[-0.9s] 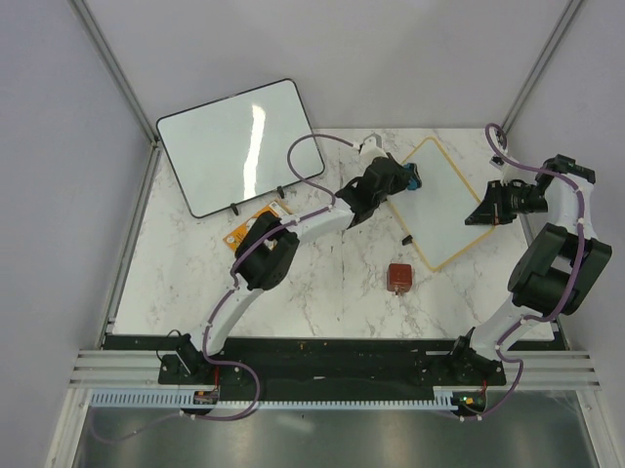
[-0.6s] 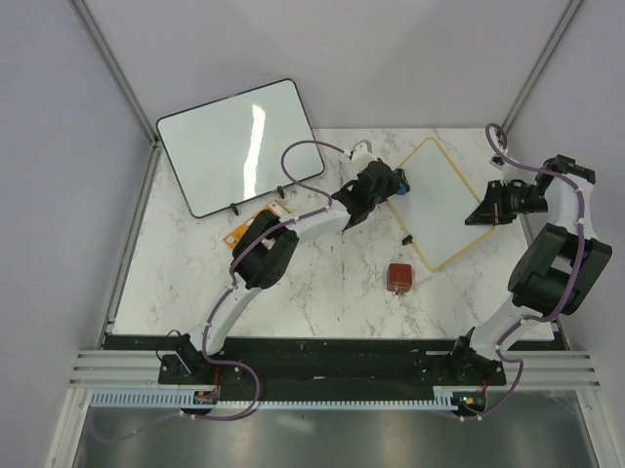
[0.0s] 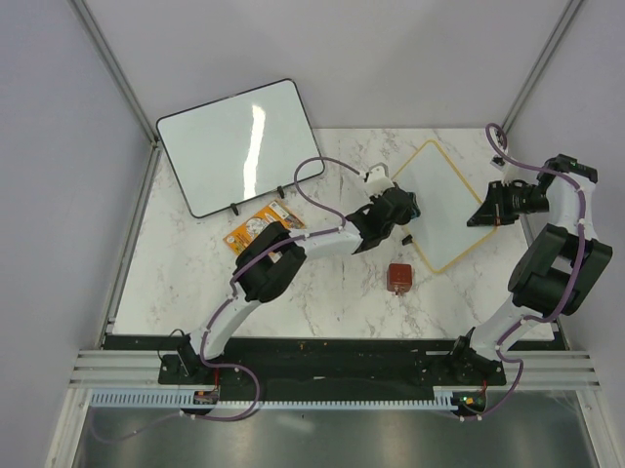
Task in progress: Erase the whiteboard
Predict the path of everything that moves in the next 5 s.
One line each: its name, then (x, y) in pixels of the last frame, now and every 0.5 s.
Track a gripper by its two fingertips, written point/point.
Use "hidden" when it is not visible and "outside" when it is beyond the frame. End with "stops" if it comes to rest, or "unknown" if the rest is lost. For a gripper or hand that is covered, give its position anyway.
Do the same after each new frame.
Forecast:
blue eraser: (413, 206) (420, 237) (377, 180) (358, 206) (348, 215) (342, 215) (334, 216) hidden (339, 233) stops
small yellow-framed whiteboard: (438, 205) (435, 204) (437, 198) (436, 192) (429, 188) (430, 191) (430, 192) (430, 192) (430, 192) (430, 192) (425, 185)
robot's left gripper: (410, 204)/(410, 204) (415, 229)/(415, 228) (375, 175)/(376, 174) (355, 203)/(355, 203) (346, 211)/(347, 211) (342, 210)/(342, 210) (331, 212)/(331, 212) (318, 207)/(318, 207) (331, 220)/(355, 229) (302, 221)/(334, 229) (232, 226)/(266, 224)
robot's right gripper: (468, 224)/(468, 224) (466, 222)/(467, 222) (469, 211)/(469, 211) (465, 202)/(465, 202) (456, 199)/(457, 199) (450, 207)/(459, 207) (455, 202)/(477, 203) (479, 196)/(507, 198) (462, 211)/(489, 209) (452, 208)/(478, 205) (426, 208)/(456, 210)

